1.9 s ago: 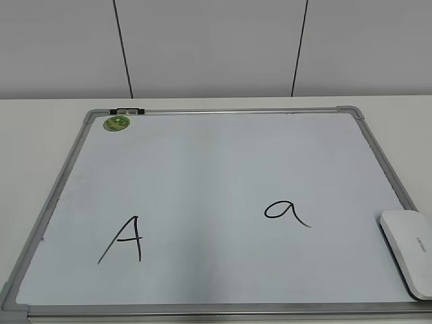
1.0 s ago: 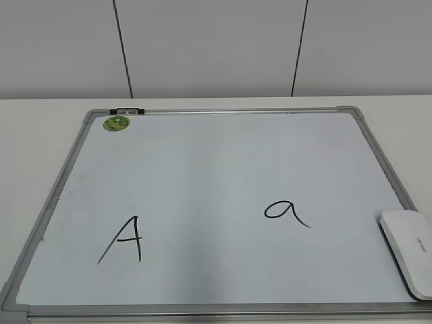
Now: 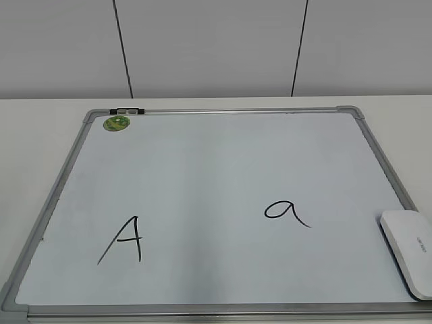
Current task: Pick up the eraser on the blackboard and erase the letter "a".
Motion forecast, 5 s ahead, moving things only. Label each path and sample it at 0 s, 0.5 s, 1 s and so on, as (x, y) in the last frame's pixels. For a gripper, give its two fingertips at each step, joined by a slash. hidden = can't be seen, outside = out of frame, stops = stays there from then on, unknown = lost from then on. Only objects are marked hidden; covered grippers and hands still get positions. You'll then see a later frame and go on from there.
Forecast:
robot's left gripper: outside outside outside/(38, 149) (37, 177)/(60, 175) (40, 184)/(61, 180) (48, 193)/(63, 190) (54, 191)/(64, 189) stops

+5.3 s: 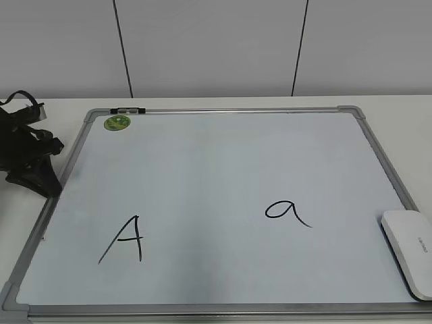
robot's right gripper: outside outside outside outside (419, 248)/outside (401, 247)/outside (399, 248)/outside (401, 246)/outside (400, 251)/outside (394, 255)/outside (396, 254)/outside

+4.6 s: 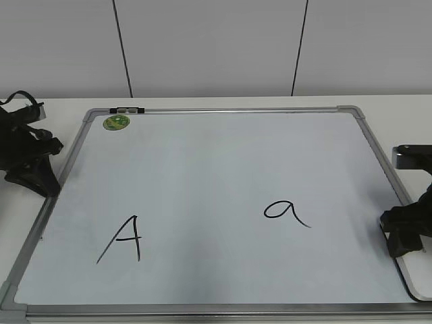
white board eraser: (415, 254) (415, 253) (403, 222) (381, 198) (328, 201) (312, 205) (294, 213) (276, 227) (286, 220) (314, 203) (364, 177)
robot's right gripper: (396, 254)/outside (397, 253)/outside (396, 233)/outside (362, 196)/(396, 193) (304, 198)/(332, 188) (296, 205)/(322, 193) (273, 215)/(298, 200) (251, 230)/(275, 212) (267, 220)/(292, 205) (297, 204)/(325, 193) (332, 170)/(363, 161)

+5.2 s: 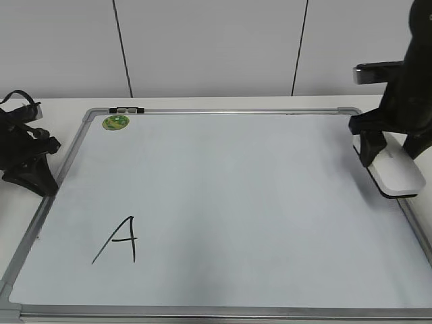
white board eraser: (388, 165) (389, 165) (382, 172) (379, 175) stops
robot's left gripper: (50, 191)/(52, 191) (50, 191)/(52, 191) (50, 191)/(52, 191) (50, 191)/(52, 191) (49, 189)/(53, 188) (36, 144)/(61, 136) (18, 73)/(48, 68) outside/(0, 58) outside outside outside
robot's right gripper: (364, 164)/(398, 160) (374, 158)/(408, 159) (365, 167)/(396, 168) (360, 171)/(394, 172) (361, 146)/(398, 146) (368, 101)/(405, 100) (426, 17)/outside outside outside outside outside

